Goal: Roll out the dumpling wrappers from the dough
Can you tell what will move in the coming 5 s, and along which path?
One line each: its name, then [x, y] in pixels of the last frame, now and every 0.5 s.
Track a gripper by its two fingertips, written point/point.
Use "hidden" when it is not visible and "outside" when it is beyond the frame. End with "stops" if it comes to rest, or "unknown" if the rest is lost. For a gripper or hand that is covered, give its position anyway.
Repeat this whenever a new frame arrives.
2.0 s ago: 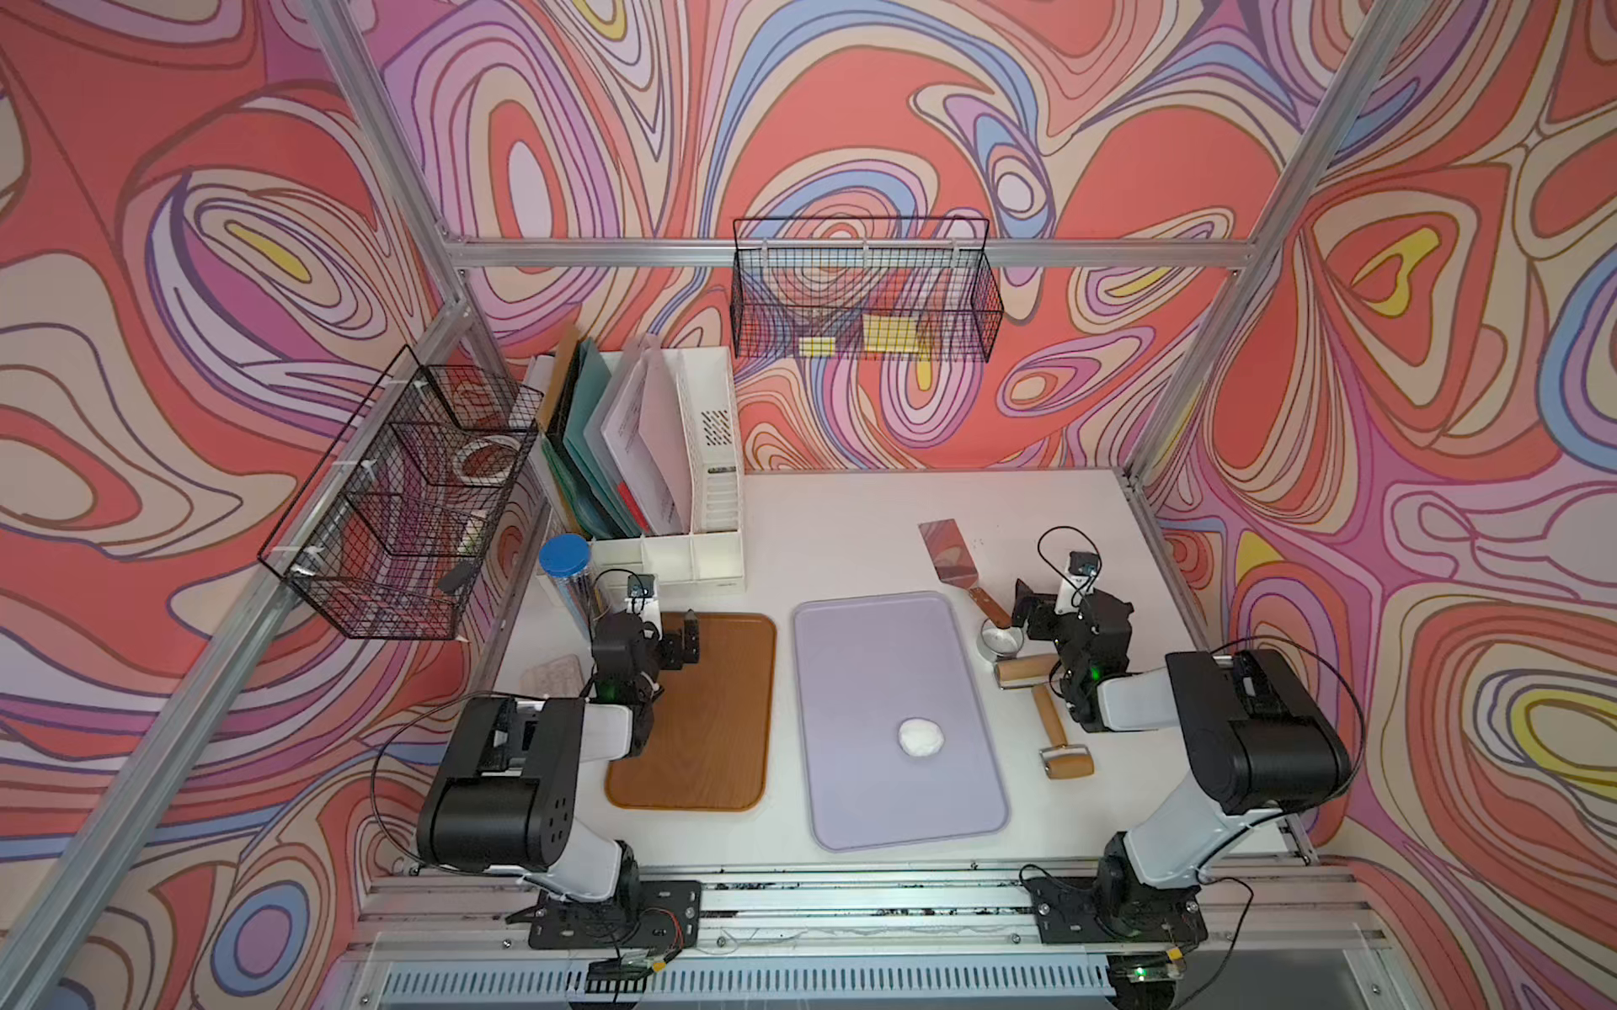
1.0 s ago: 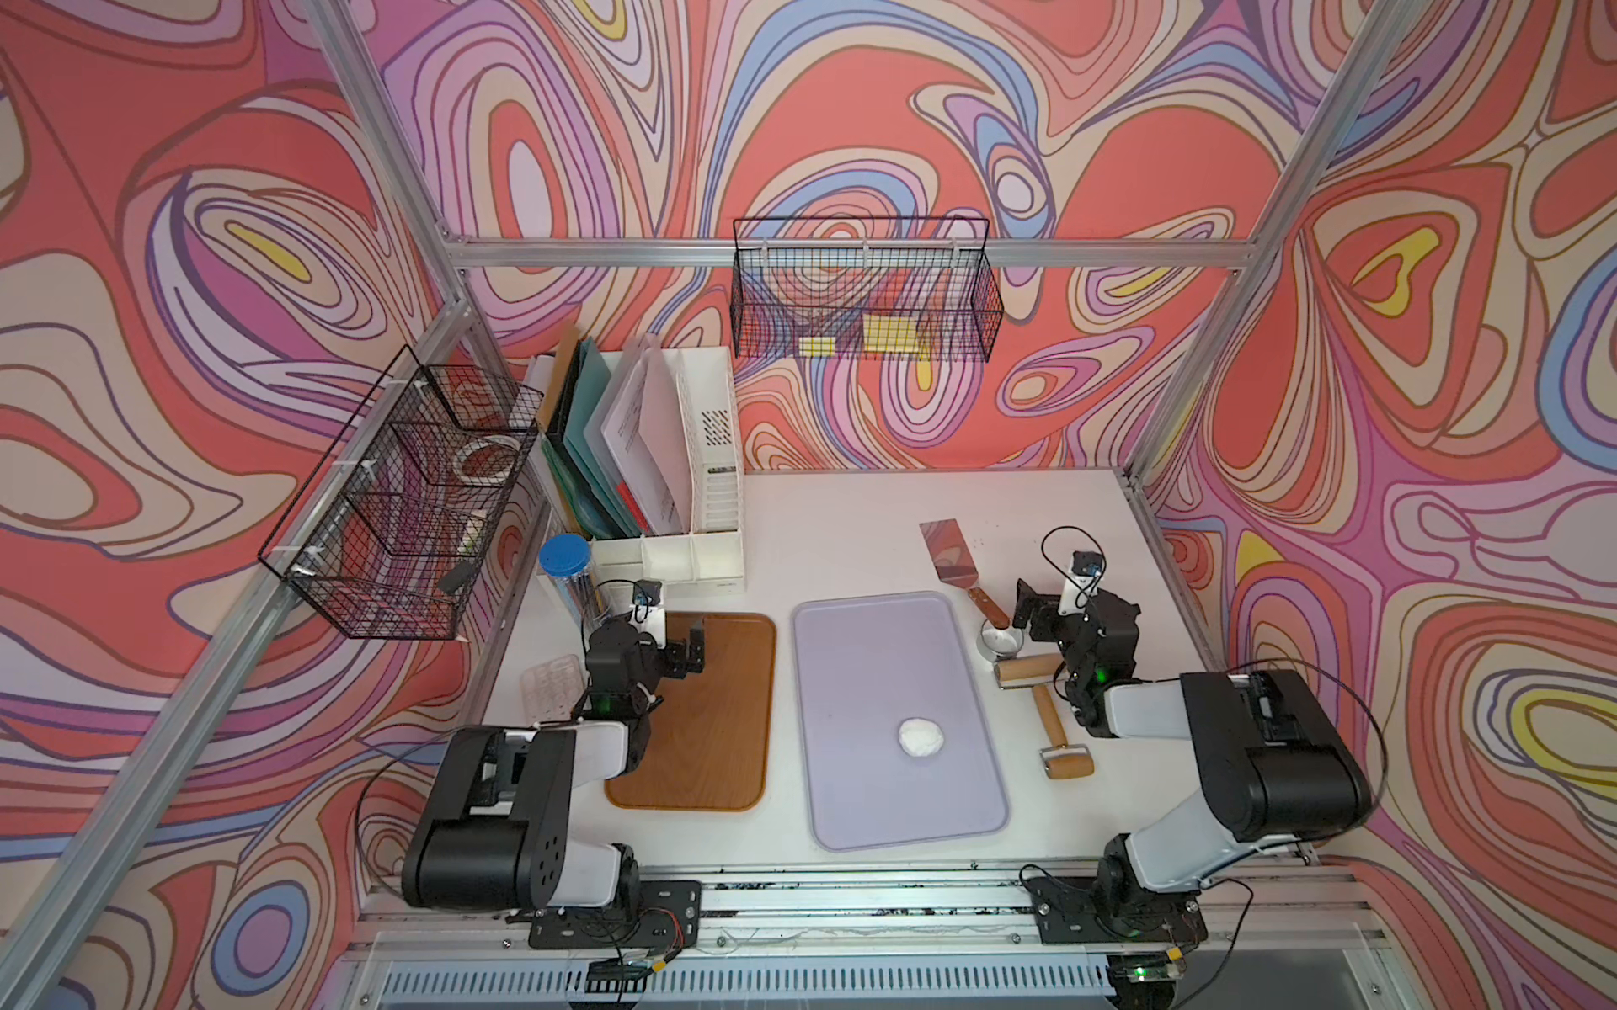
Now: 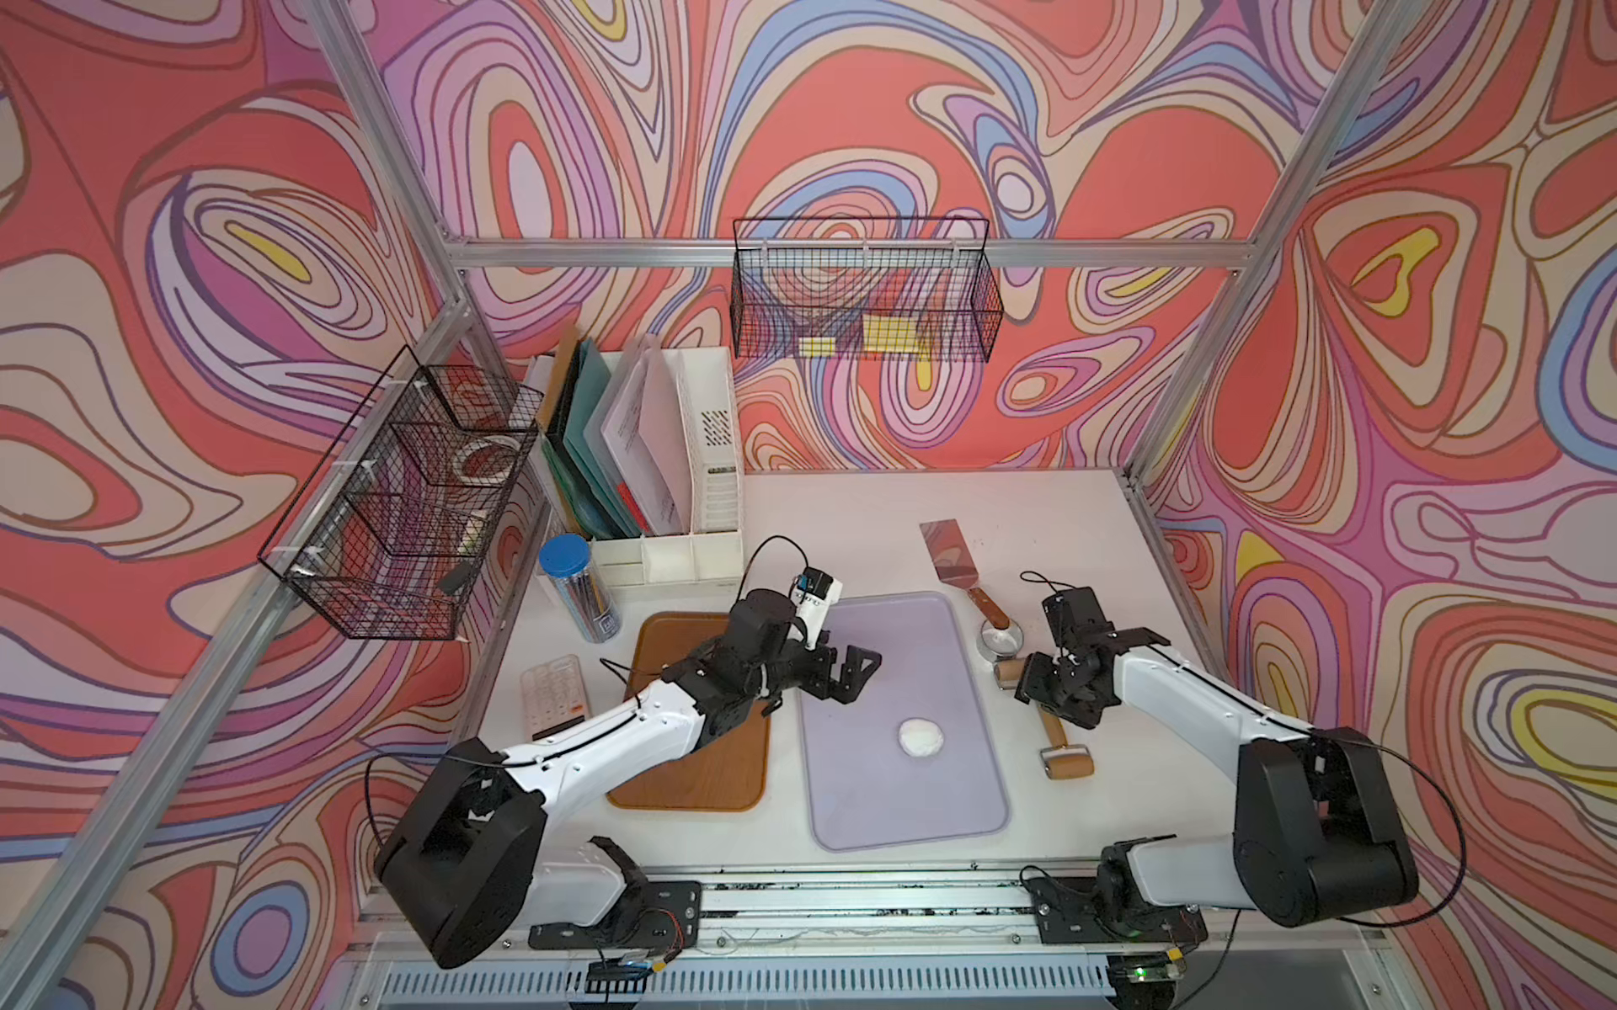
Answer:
wooden double-ended roller: [1043, 710] [1036, 692] [1043, 644] [963, 581] [909, 603] [895, 603] [862, 560] [862, 530] [873, 535] [869, 542] [931, 601]
robot's left gripper: [829, 636]/[880, 660] [836, 637]/[885, 660] [831, 621]/[882, 634] [842, 578]/[885, 578] [863, 593]/[889, 582] [875, 593]/[886, 586] [838, 557]/[845, 547] [843, 530]/[847, 519] [863, 535]/[866, 524] [858, 540]/[861, 530] [804, 647]/[840, 641]
robot's right gripper: [1021, 694]/[1061, 710] [1029, 684]/[1047, 691] [1039, 631]/[1055, 634] [944, 577]/[957, 567] [884, 605]/[891, 591] [875, 607]/[880, 592] [918, 559]/[946, 534] [936, 526]/[933, 548] [908, 530]/[902, 545] [905, 539]/[903, 547] [967, 576]/[977, 580]

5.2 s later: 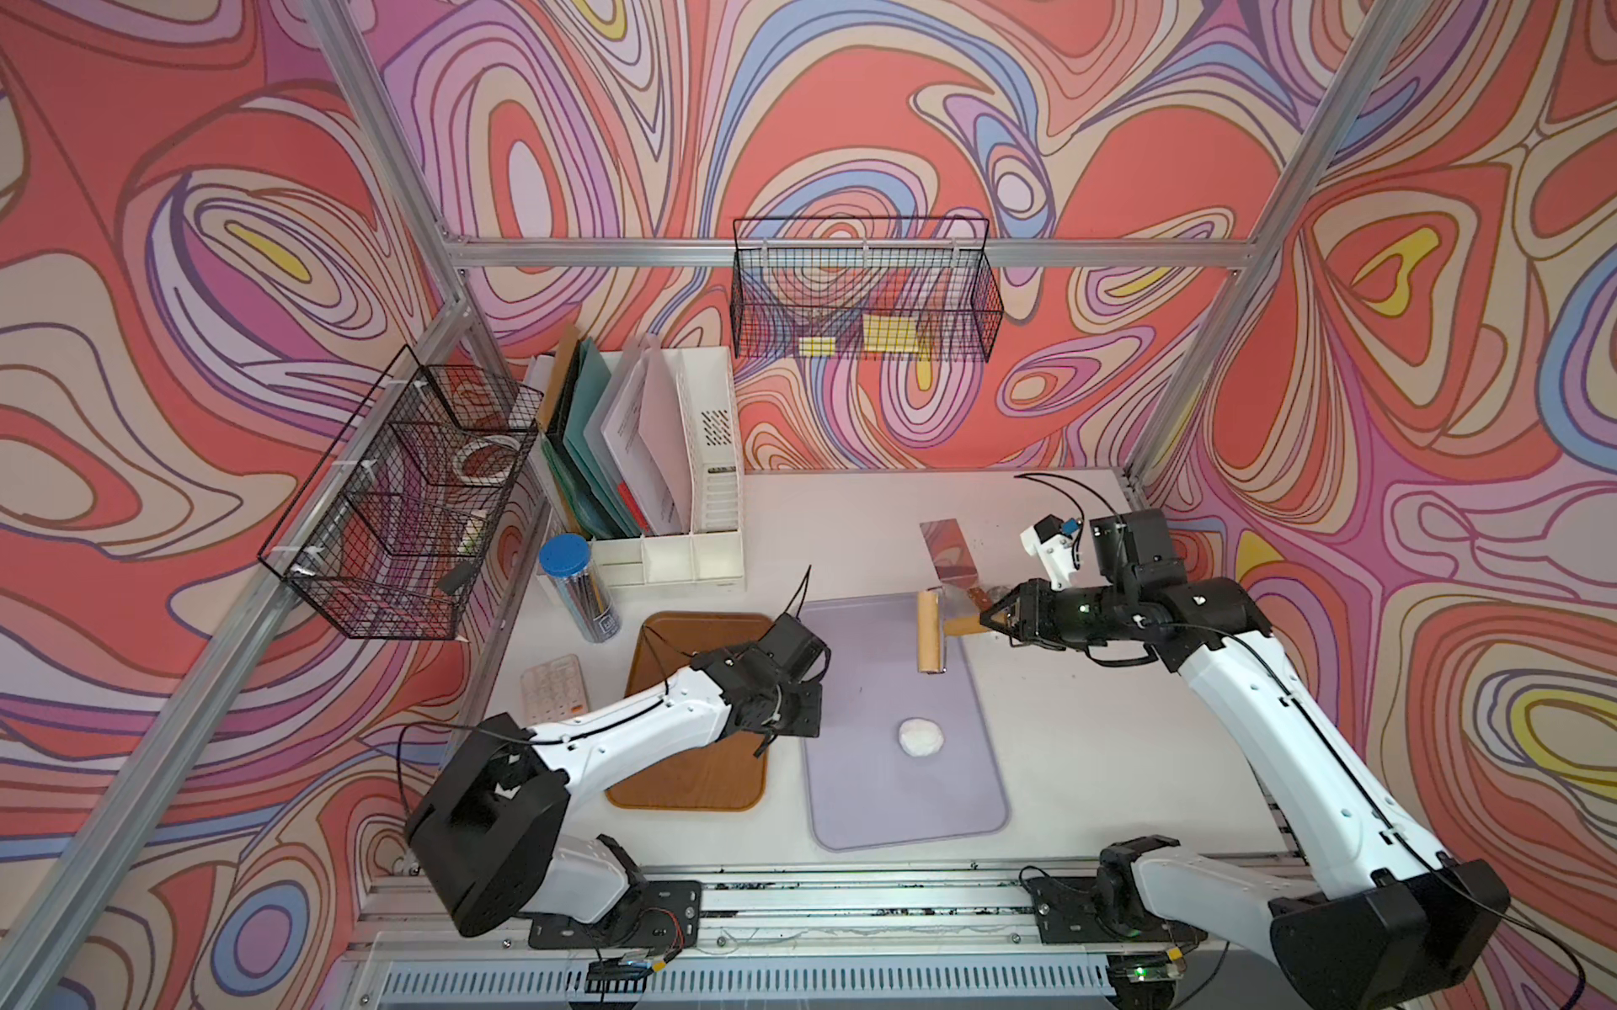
wooden double-ended roller: [958, 626] [956, 653] [952, 676] [939, 689] [917, 693] [905, 687] [944, 674] stops
white dough piece: [920, 737] [921, 739] [920, 730] [919, 713] stops
robot's left gripper: [789, 712]/[819, 713] [799, 701]/[814, 702] [804, 681]/[806, 681] stops
robot's right gripper: [981, 618]/[994, 621] [981, 641]/[995, 644] [958, 669]/[974, 671] [944, 671]/[962, 672] [911, 684]/[929, 682] [894, 674]/[911, 672] [959, 656]/[977, 655] [936, 665]/[953, 665] stops

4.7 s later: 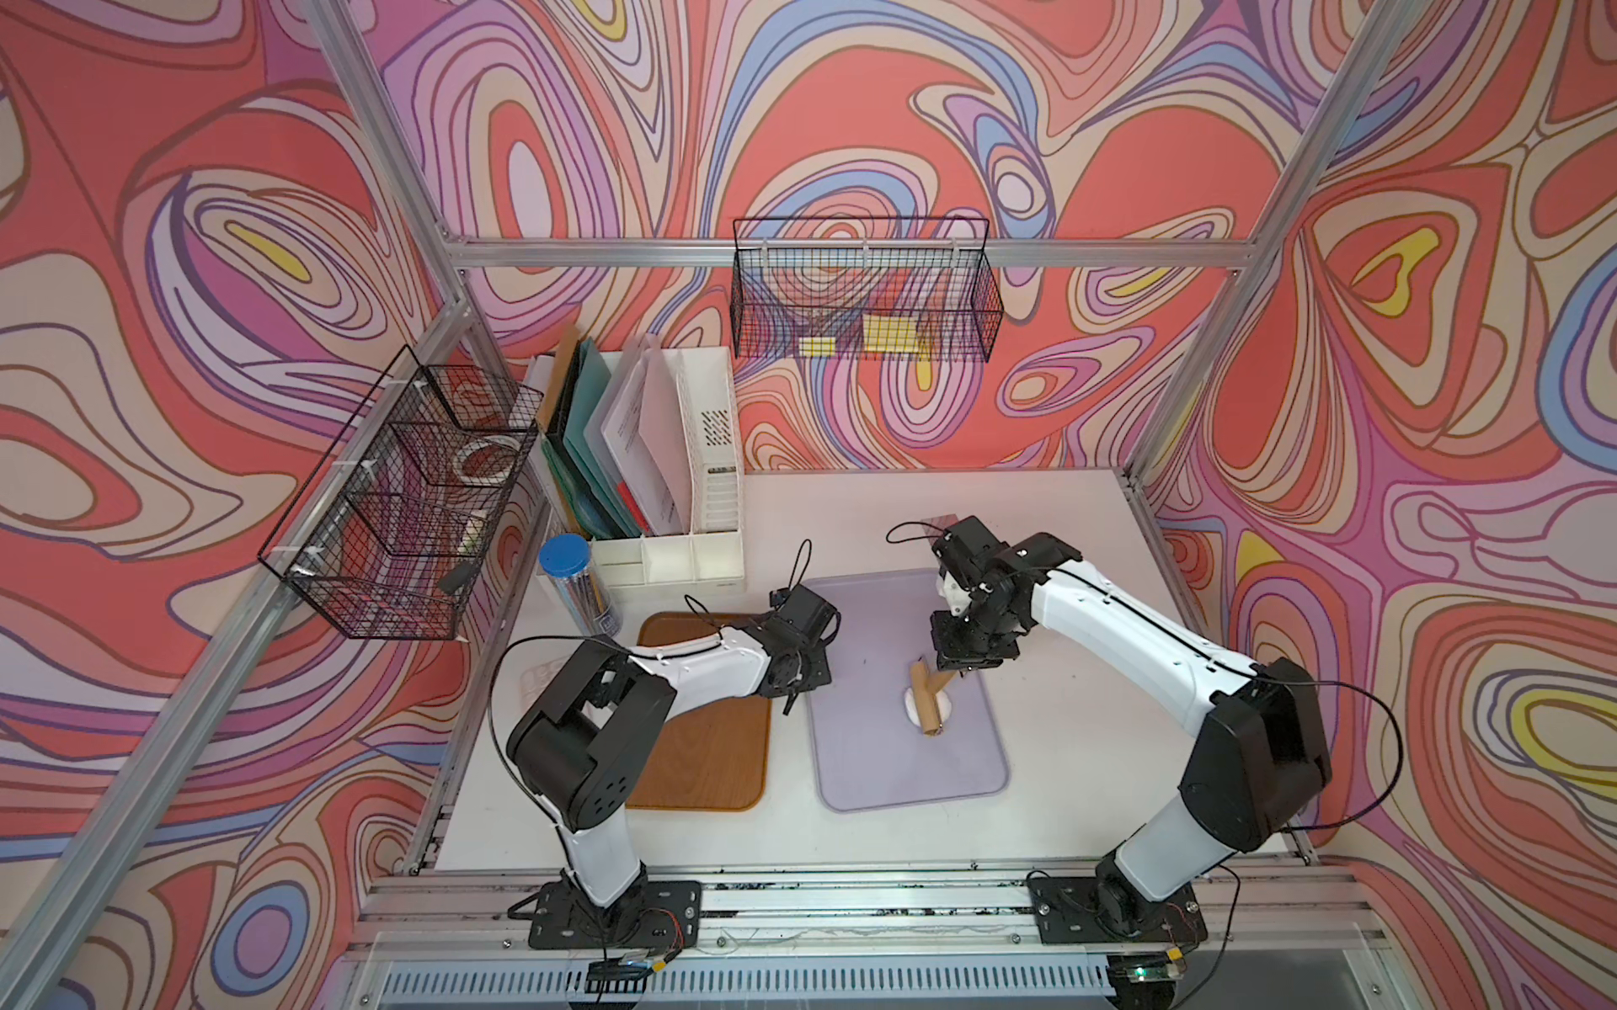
wooden double-ended roller: [945, 677] [932, 677] [911, 677] [877, 684] [894, 641] [971, 673] [953, 680] [952, 681] [970, 679] [993, 682] [968, 656]
white dough piece: [927, 707] [915, 704] [894, 702] [915, 699] [915, 702] [915, 702] [921, 704] [927, 704] [942, 699] [900, 704] [900, 702]
robot's right gripper: [940, 667]/[957, 666] [933, 667]/[949, 669] [918, 666]/[933, 669] [885, 670]/[898, 673] [910, 628]/[923, 630] [977, 657]/[991, 662] [965, 668]/[979, 673] [966, 670]/[980, 675] [983, 669]/[999, 674] [995, 669]/[1013, 671] [972, 643]/[990, 645]

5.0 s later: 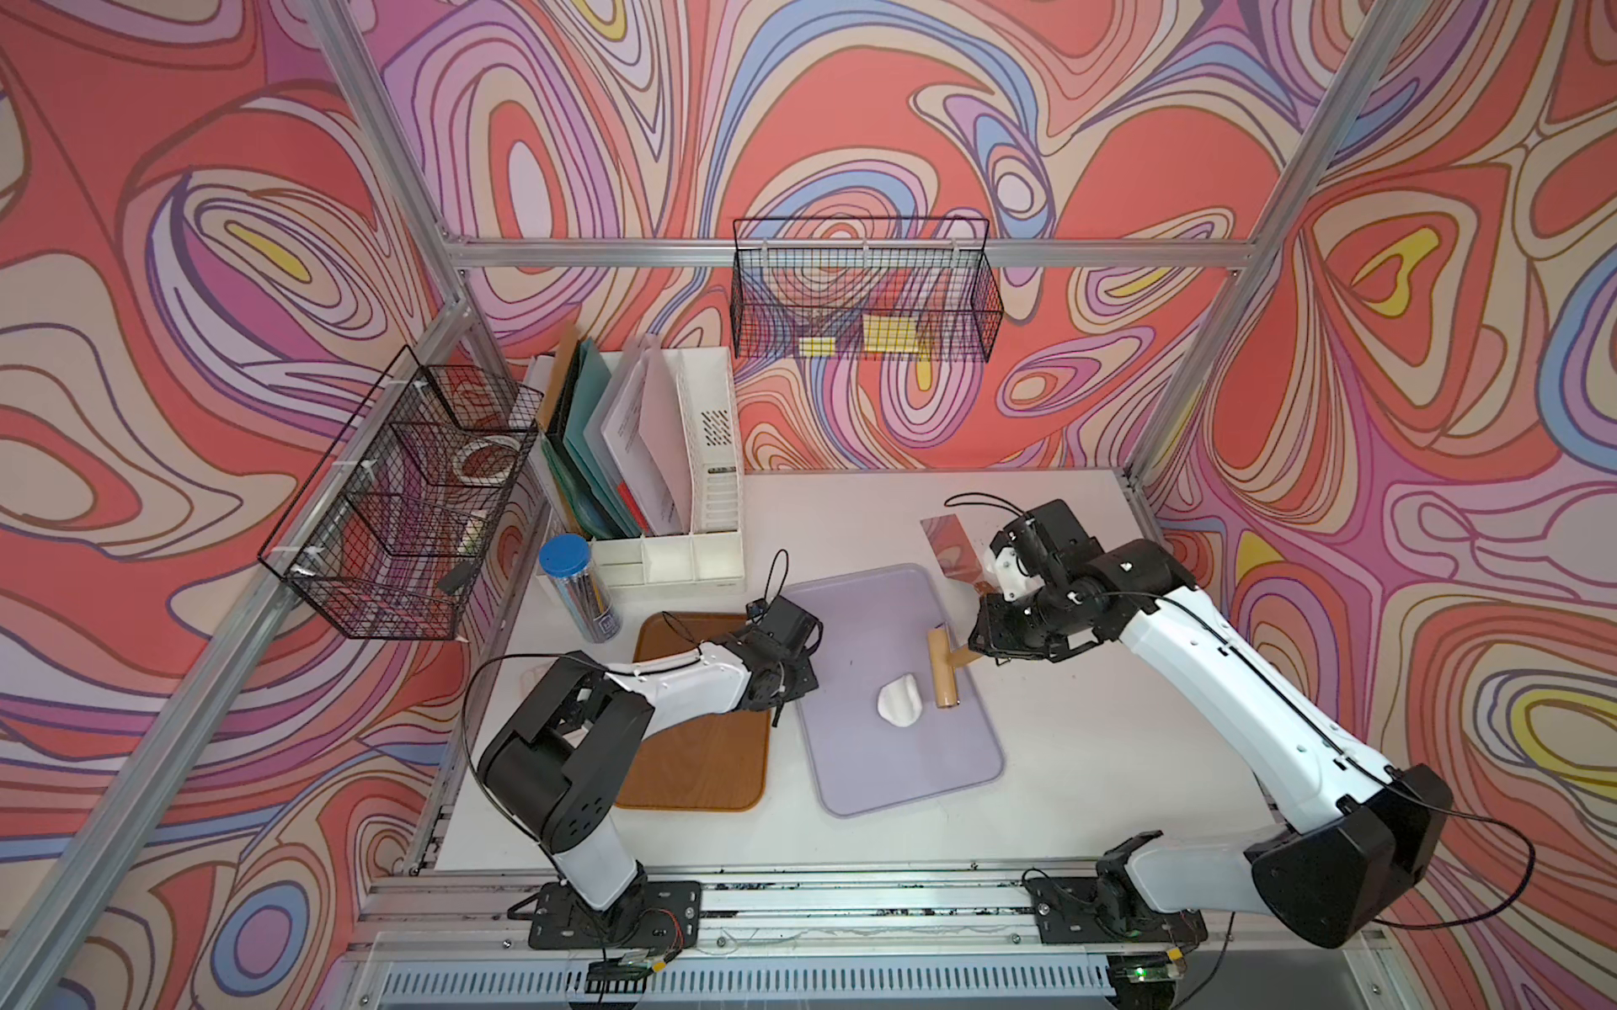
wooden double-ended roller: [968, 656] [976, 718] [948, 686] [938, 647] [927, 602] [912, 631] [925, 636] [917, 634] [920, 644] stops
white dough piece: [900, 702] [914, 697] [891, 678] [883, 662] [886, 661] [887, 667] stops
robot's right gripper: [972, 643]/[990, 645] [981, 712]/[999, 714] [951, 678]/[968, 682] [930, 634]/[946, 636] [930, 580]/[947, 580] [915, 619]/[931, 619] [926, 623]/[942, 623] [917, 617]/[934, 618] [922, 637]/[939, 638] [916, 642]/[933, 643] [908, 646]/[925, 646]

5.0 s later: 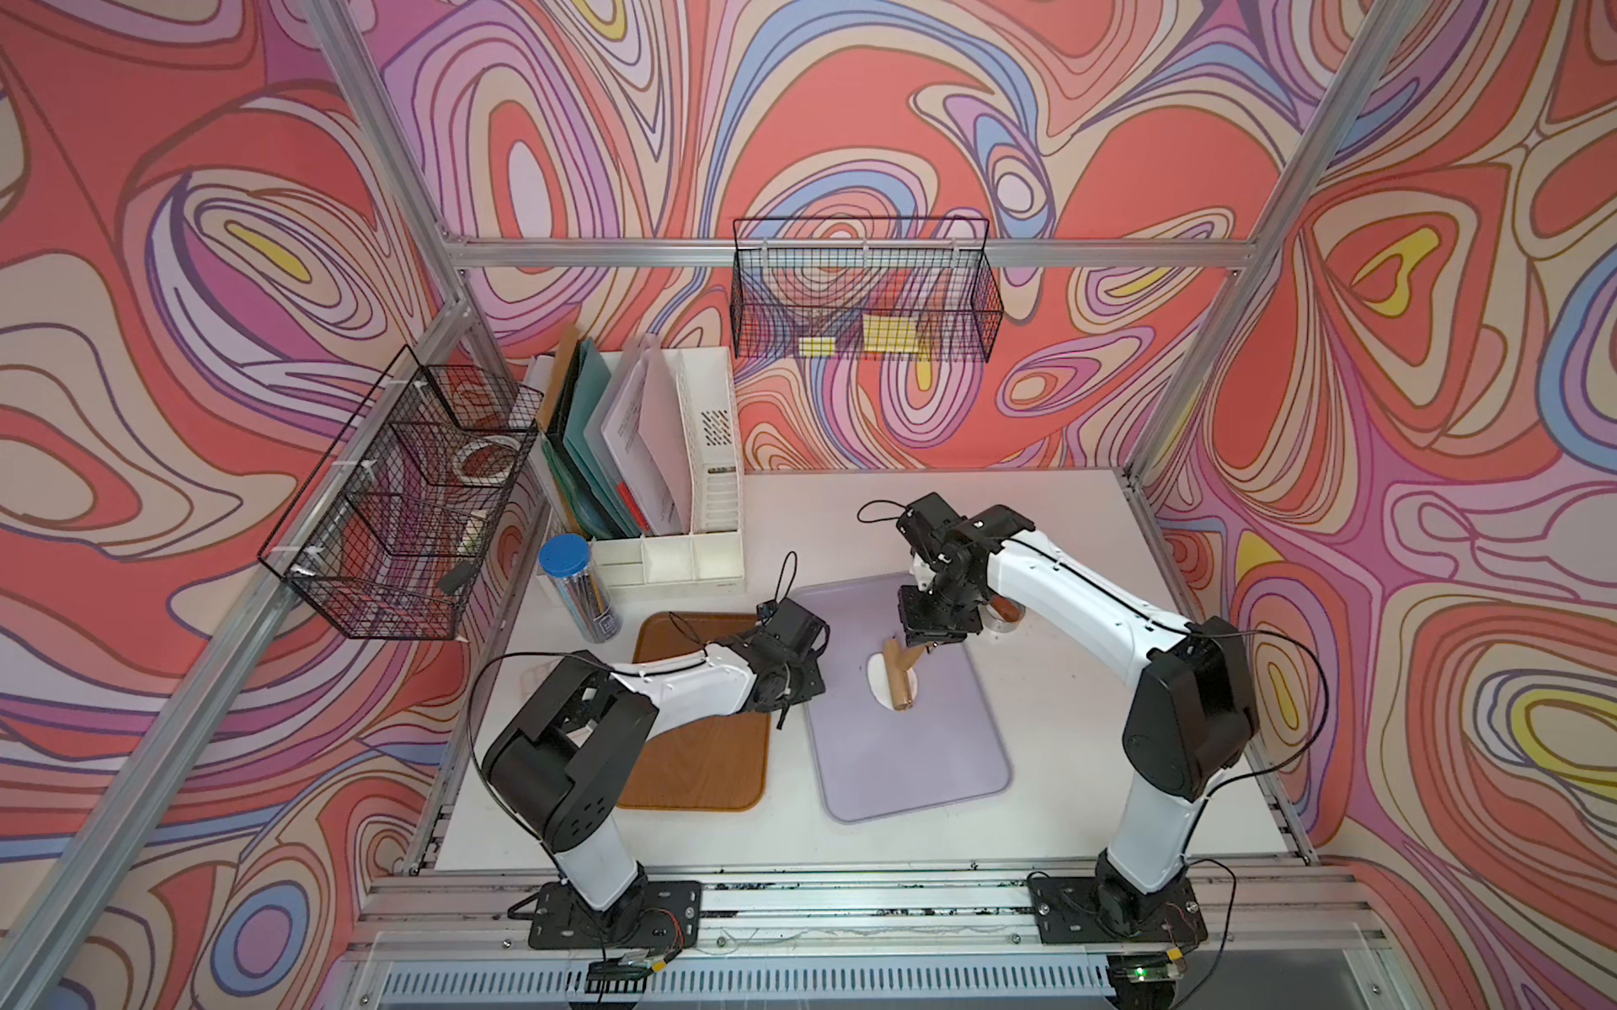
wooden double-ended roller: [915, 654] [904, 652] [862, 656] [864, 652] [921, 647] [927, 656] [930, 659] [938, 658] [950, 657] [971, 653] [967, 634]
robot's right gripper: [908, 646]/[925, 646] [905, 643]/[920, 646] [871, 645]/[884, 650] [867, 642]/[881, 646] [938, 614]/[951, 620] [935, 646]/[947, 653] [946, 649]/[959, 655] [952, 649]/[965, 655] [961, 649]/[976, 654] [974, 644]/[991, 646] [958, 609]/[975, 611]

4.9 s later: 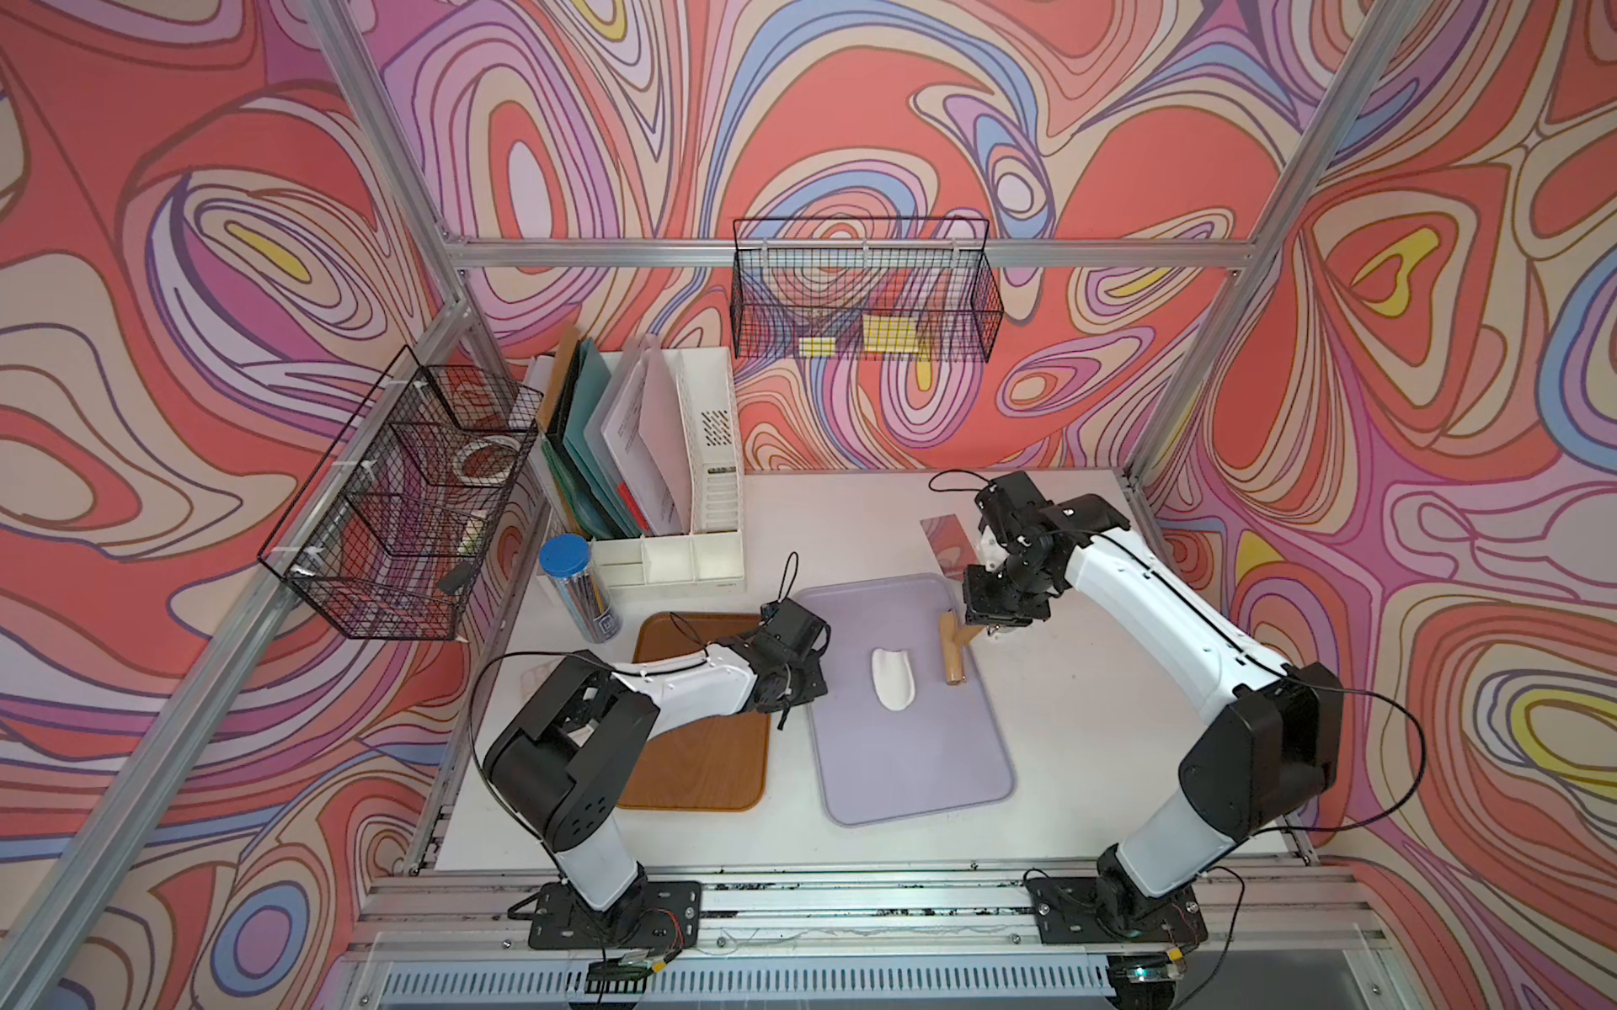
wooden double-ended roller: [973, 631] [945, 647] [920, 659] [879, 662] [879, 662] [900, 656] [921, 650] stops
robot's right gripper: [968, 620]/[986, 621] [929, 623]/[945, 626] [919, 645]/[934, 648] [886, 651]/[900, 653] [881, 648]/[895, 651] [912, 625]/[927, 628] [938, 626]/[953, 628] [926, 637]/[942, 639] [915, 634]/[931, 635] [933, 644]/[950, 644] [918, 643]/[934, 636]

